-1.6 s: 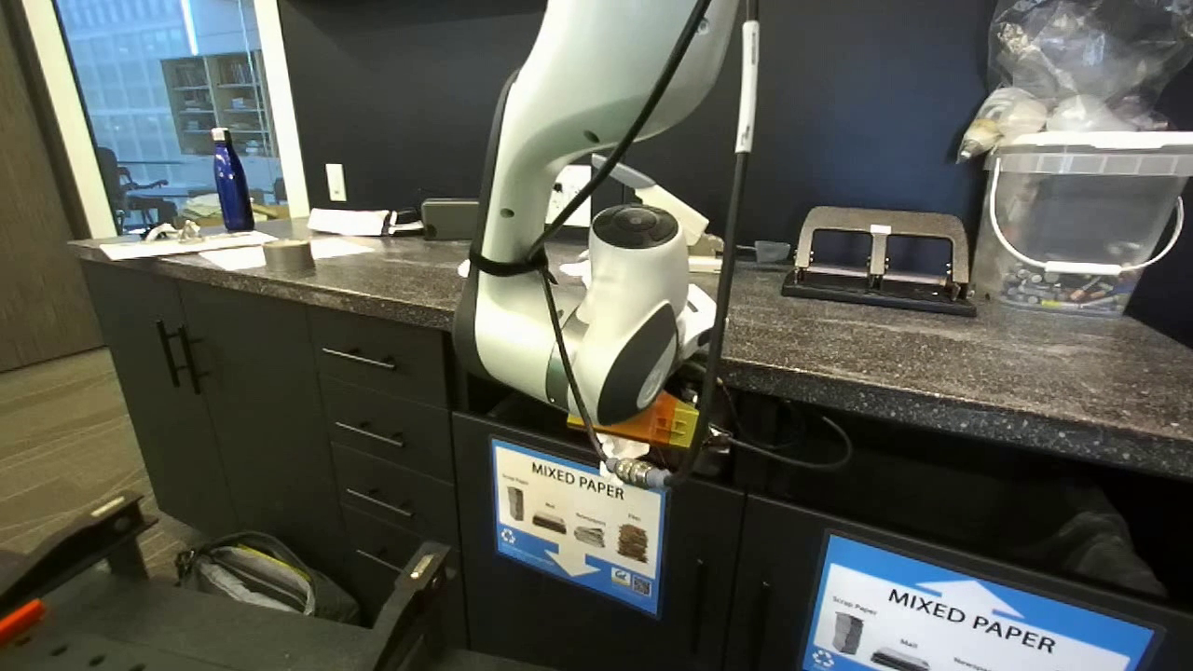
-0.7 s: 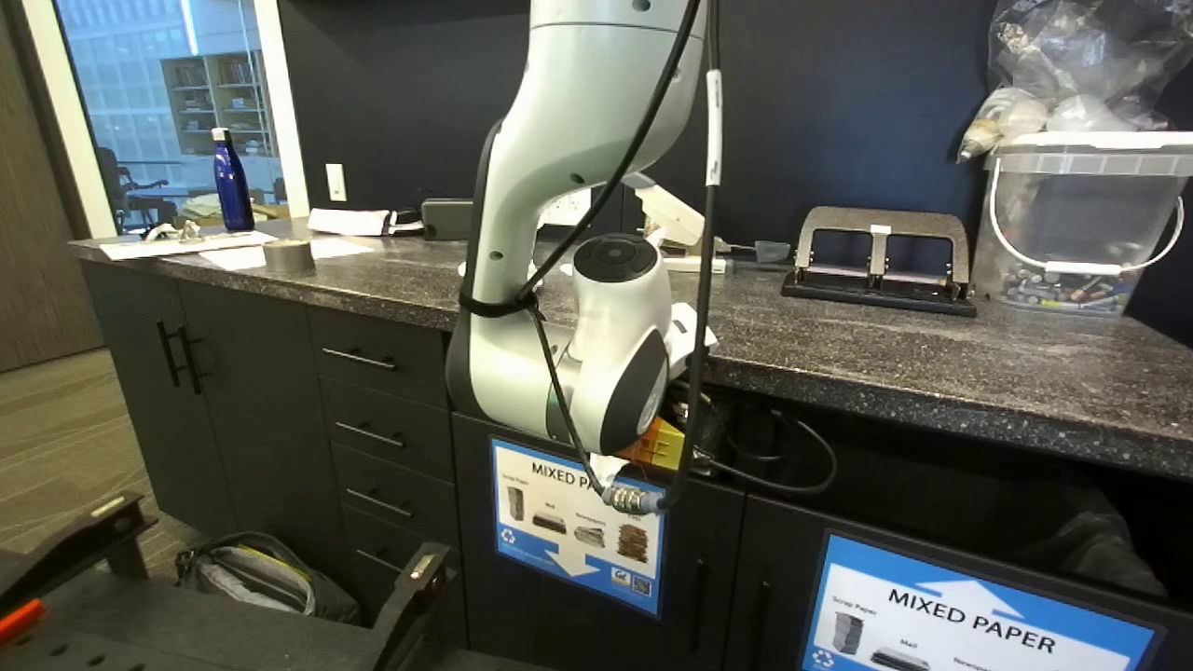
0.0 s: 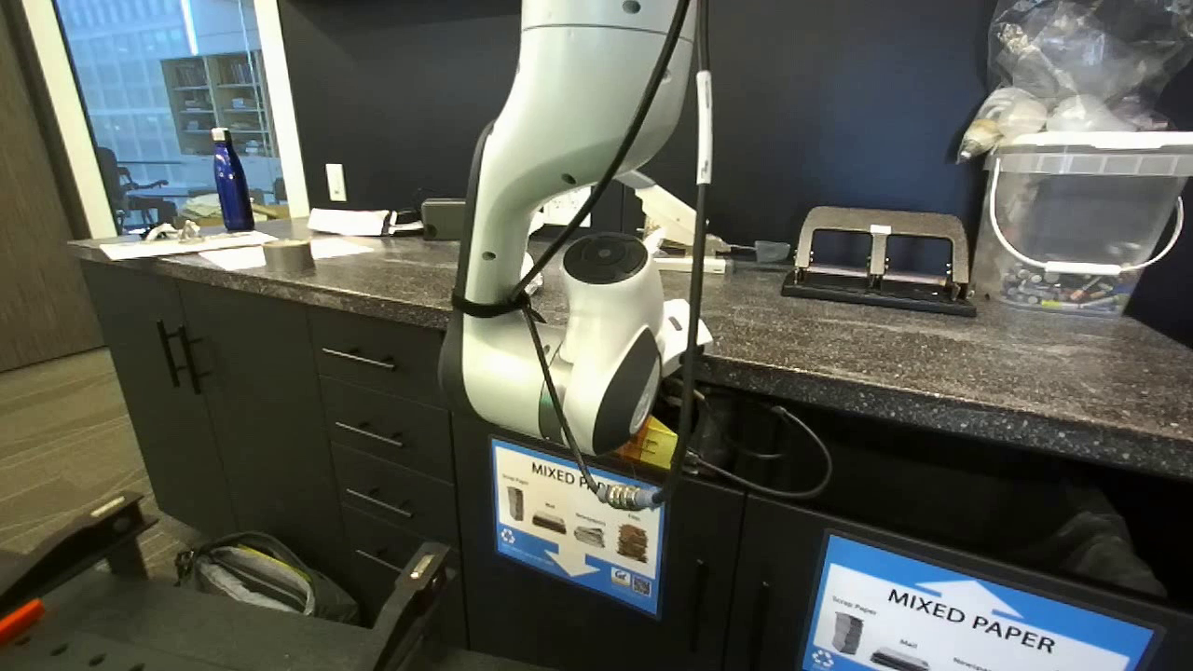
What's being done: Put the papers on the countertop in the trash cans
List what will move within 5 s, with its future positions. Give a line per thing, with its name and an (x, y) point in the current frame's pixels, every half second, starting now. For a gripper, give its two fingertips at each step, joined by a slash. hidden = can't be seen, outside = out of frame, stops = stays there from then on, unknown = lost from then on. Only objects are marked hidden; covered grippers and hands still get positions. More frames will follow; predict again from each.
gripper: (668, 430)/(612, 415) (653, 421)/(592, 407) (582, 383)/(514, 374) (607, 255)/(535, 261) (623, 223)/(552, 229) (595, 254)/(532, 259) (613, 253)/(556, 263) (627, 249)/(571, 259) (655, 260)/(600, 271) (654, 281)/(599, 285) (635, 298)/(604, 298)

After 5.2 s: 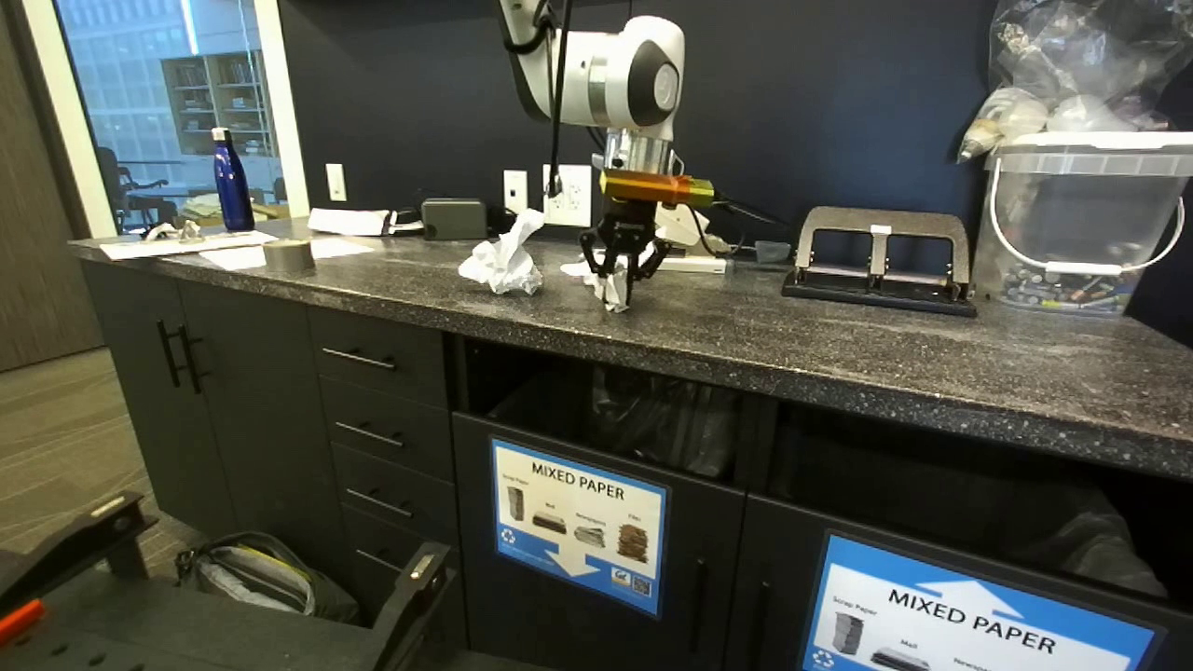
small crumpled white paper: (611, 285) (601, 296) (587, 336) (573, 379) (561, 416) hidden hidden hidden hidden hidden hidden
gripper: (628, 303)/(608, 302) (614, 318)/(606, 317) (594, 340)/(585, 339) (555, 405)/(546, 404) (574, 427)/(565, 425) (618, 452)/(610, 451) (626, 448)/(620, 447) (622, 435)/(615, 434) (632, 438)/(603, 432) (646, 444)/(589, 433) (596, 441)/(536, 433)

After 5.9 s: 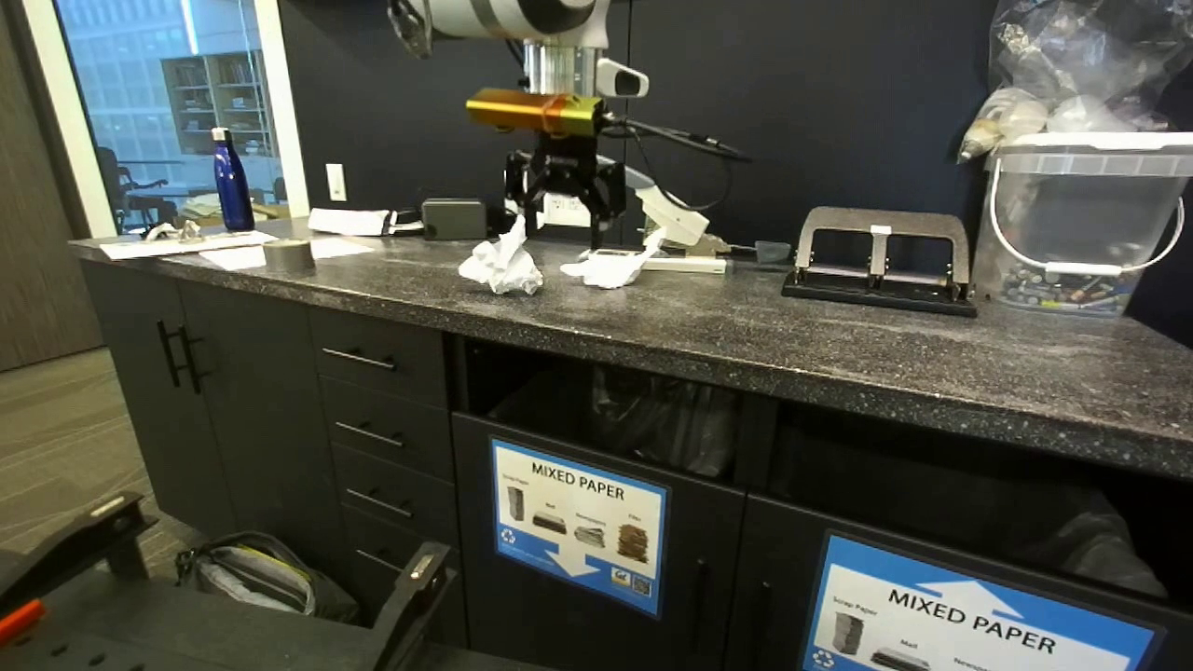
long crumpled white paper: (613, 265) (613, 265) (613, 265) (613, 265) (613, 265) (620, 265) (635, 265) (668, 269) (662, 281) (636, 300) (605, 322)
gripper: (595, 249)/(534, 238) (592, 213)/(541, 199) (605, 252)/(560, 241) (632, 262)/(587, 255) (637, 271)/(592, 265) (643, 281)/(610, 276) (641, 281)/(631, 280) (669, 289)/(665, 289) (667, 303)/(663, 303) (636, 320)/(631, 320) (611, 341)/(605, 341)

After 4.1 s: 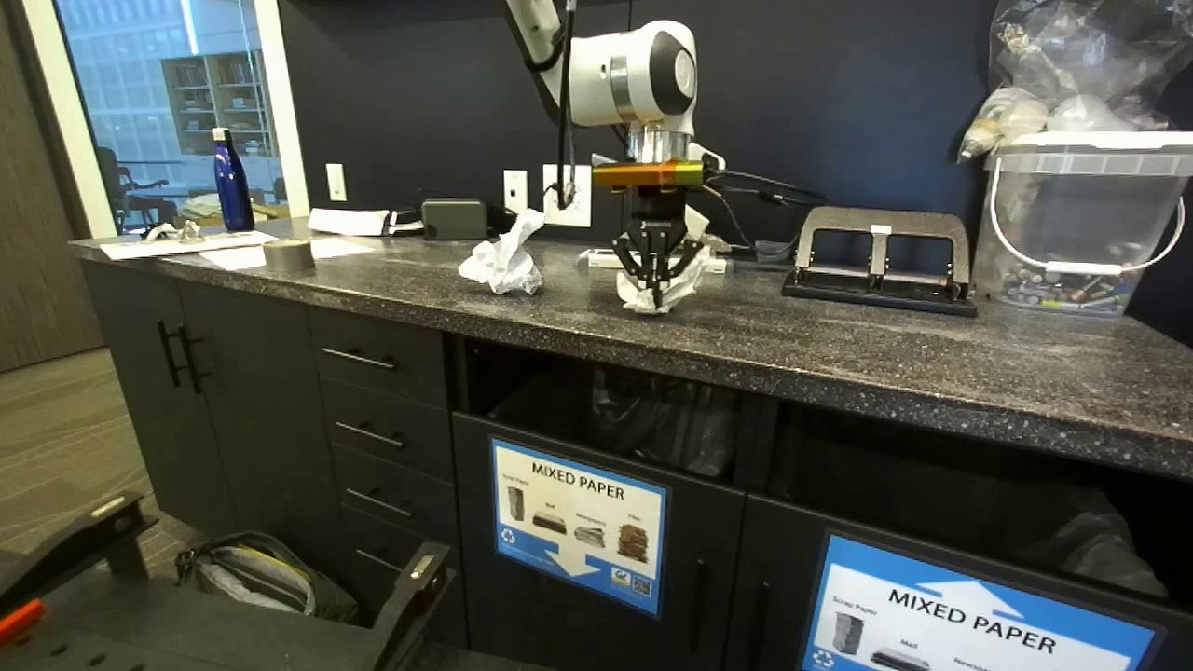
long crumpled white paper: (658, 285) (628, 305) (595, 332) (536, 399) (490, 469) (533, 465) (540, 476) (563, 446) (604, 429) hidden hidden
gripper: (660, 307)/(655, 307) (626, 326)/(621, 326) (606, 346)/(600, 346) (536, 422)/(530, 421) (480, 502)/(472, 501) (532, 491)/(525, 490) (546, 494)/(540, 493) (570, 451)/(565, 451) (611, 419)/(606, 419) (627, 425)/(623, 425) (624, 422)/(620, 422)

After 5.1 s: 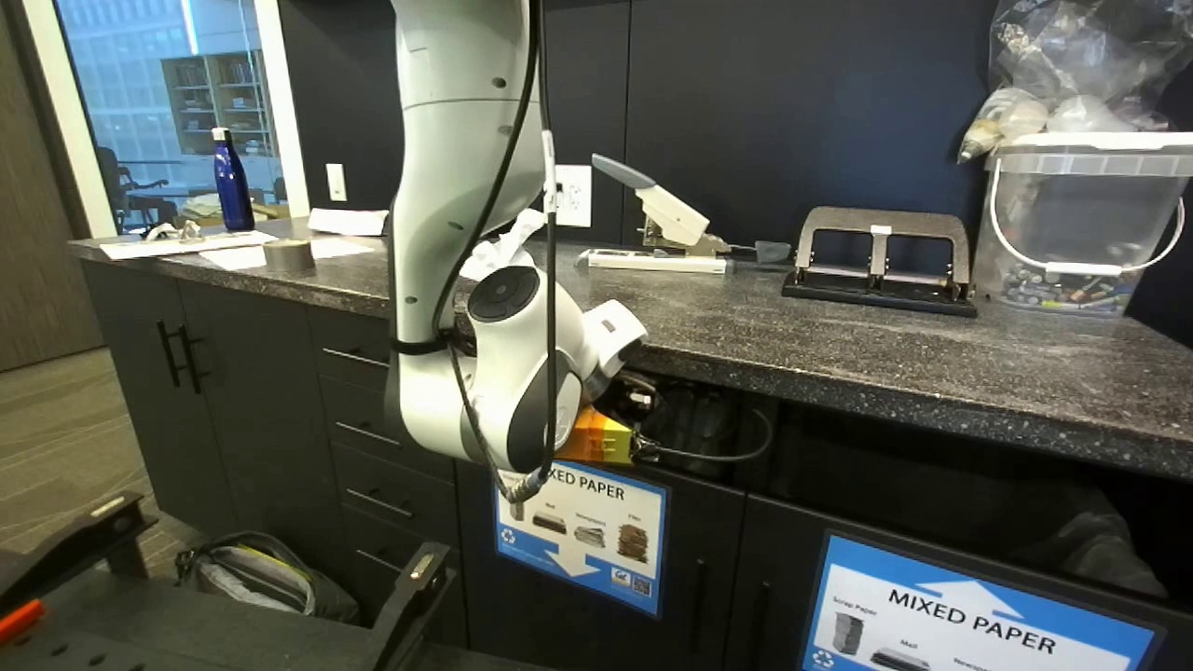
crumpled white paper ball: (503, 261) (503, 261) (503, 261) (503, 261) (503, 261) (503, 261) (503, 262) (505, 264) (509, 266) (518, 273) (510, 301)
gripper: (627, 421)/(619, 421) (639, 424)/(598, 421) (617, 420)/(558, 416) (524, 393)/(457, 384) (485, 258)/(427, 243) (525, 218)/(481, 199) (523, 253)/(488, 231) (528, 269)/(494, 247) (535, 290)/(507, 274) (545, 299)/(534, 294) (533, 334)/(527, 333)

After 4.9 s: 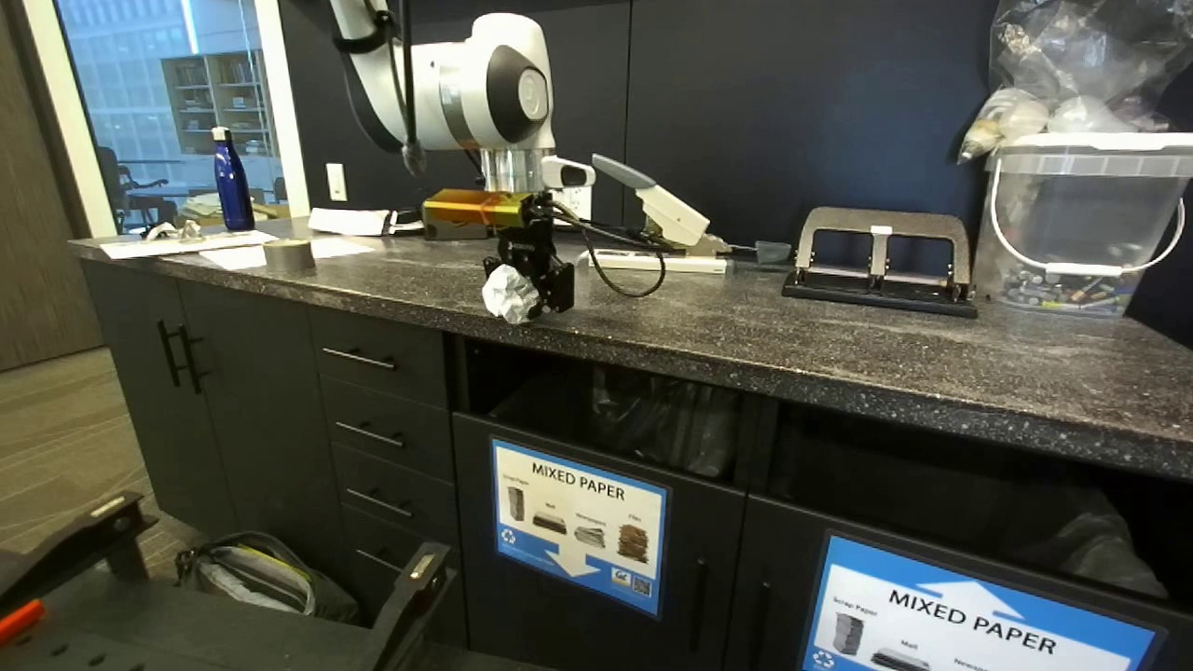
crumpled white paper ball: (515, 293) (484, 357) (533, 401) (546, 425) hidden hidden hidden hidden hidden hidden hidden
gripper: (537, 328)/(532, 327) (510, 396)/(504, 395) (564, 429)/(559, 429) (568, 449)/(563, 448) (567, 424)/(563, 423) (581, 419)/(578, 418) (586, 432)/(582, 430) (595, 431)/(585, 425) (611, 435)/(575, 415) (610, 411)/(562, 388) (566, 412)/(513, 390)

